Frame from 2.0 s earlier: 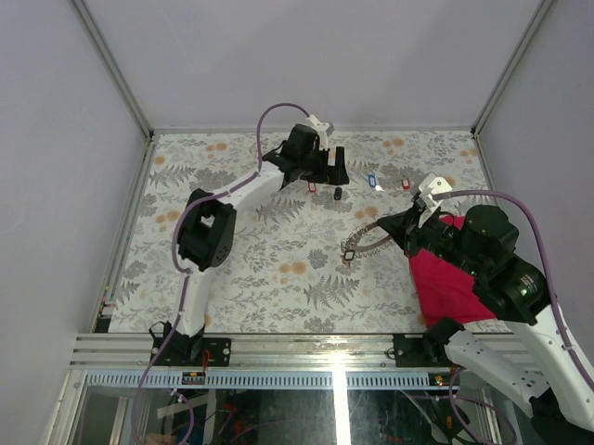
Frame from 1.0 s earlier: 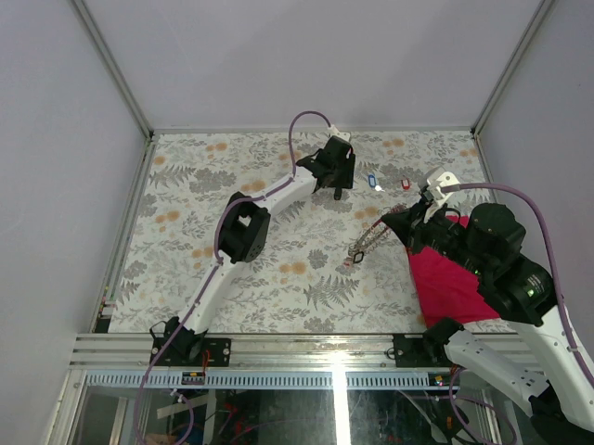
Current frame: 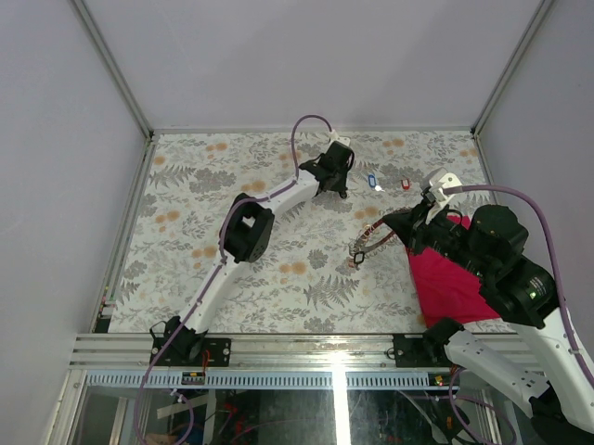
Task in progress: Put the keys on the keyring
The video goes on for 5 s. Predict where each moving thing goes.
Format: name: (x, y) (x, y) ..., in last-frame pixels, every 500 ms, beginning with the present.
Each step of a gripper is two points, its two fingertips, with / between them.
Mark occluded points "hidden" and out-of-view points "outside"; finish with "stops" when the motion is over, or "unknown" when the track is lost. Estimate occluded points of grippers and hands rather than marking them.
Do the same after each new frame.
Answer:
large metal keyring with clips and tags: (374, 235) (379, 238) (378, 239) (347, 248) (336, 250) (317, 239) (320, 241) (326, 240) (328, 238) (327, 225) (329, 220)
key with black tag: (343, 193) (350, 191) (325, 196) (308, 202) (309, 220) (309, 220) (309, 222) stops
robot's left gripper: (333, 182)/(333, 182) (340, 181)/(340, 181) (324, 185)/(324, 185) (309, 199)/(309, 200) (310, 213)/(310, 214) (309, 214)/(309, 214) (309, 218)/(309, 218) (308, 213)/(308, 213) stops
robot's right gripper: (383, 216)/(383, 216) (387, 222)/(387, 222) (385, 224)/(385, 224) (345, 232)/(345, 232) (335, 233)/(335, 233) (322, 224)/(322, 224) (319, 224)/(319, 224) (327, 227)/(327, 227) (327, 226)/(327, 226) (336, 203)/(336, 203) (330, 209)/(330, 209)

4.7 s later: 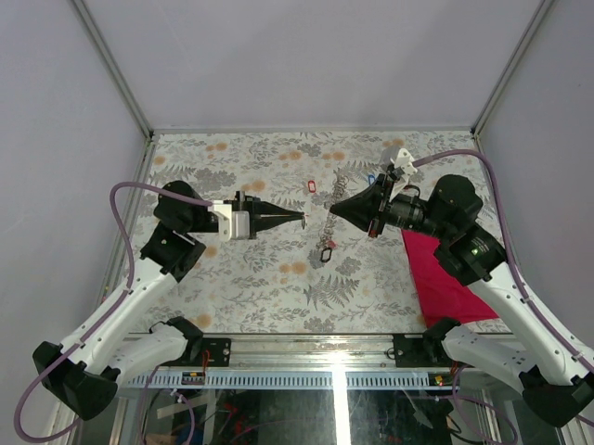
large metal keyring with clips and tags: (332, 211) (326, 227) (320, 242) (315, 240) (315, 229) (313, 239) (314, 243) (315, 235) (310, 240) stops
robot's right gripper: (332, 208)/(332, 208) (329, 209)/(329, 209) (321, 218)/(321, 218) (319, 219)/(319, 219) stops

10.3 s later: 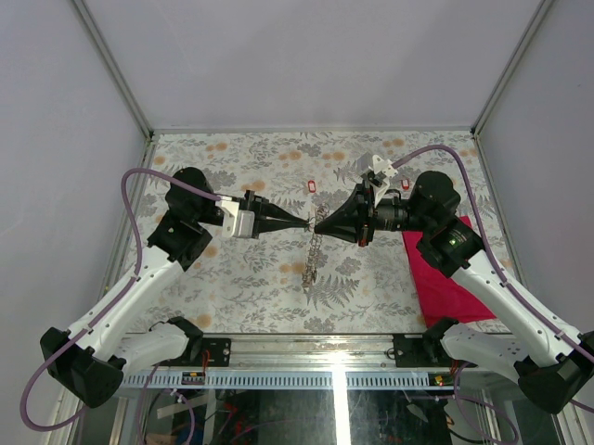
large metal keyring with clips and tags: (314, 245) (319, 241) (331, 215) (329, 226) (322, 236) (318, 236) stops
key with black tag: (308, 225) (309, 223) (311, 210) (313, 206) (312, 215) (314, 222) (313, 223) (312, 224) (312, 225) stops
robot's left gripper: (309, 225)/(309, 225) (309, 216)/(309, 216) (311, 200)/(311, 200) (312, 199)/(312, 199) (312, 210)/(312, 210) (313, 216)/(313, 216) (313, 217)/(313, 218) (313, 219)/(313, 219) (313, 219)/(313, 219) (314, 225)/(314, 225) (314, 225)/(314, 225)
robot's right gripper: (315, 228)/(315, 228) (321, 225)/(321, 225) (334, 198)/(334, 198) (332, 204)/(332, 204) (324, 217)/(324, 217) (320, 219)/(320, 219) (318, 221)/(318, 221) (319, 222)/(319, 222) (321, 222)/(321, 222) stops

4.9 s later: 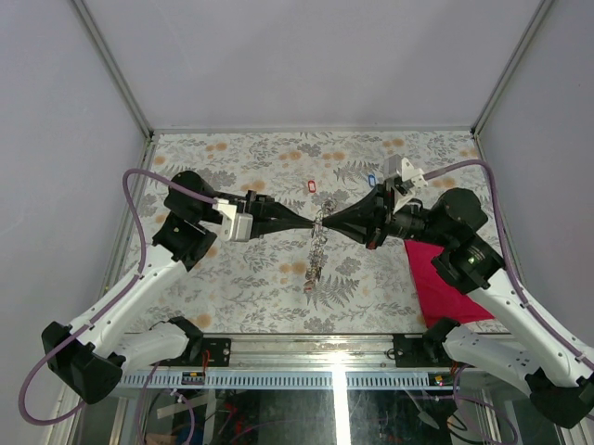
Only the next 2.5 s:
robot's left gripper: (314, 225)/(314, 225) (315, 222)/(315, 223) (313, 211)/(313, 222) (316, 209)/(316, 223) (321, 210)/(321, 222) (324, 214)/(324, 221)

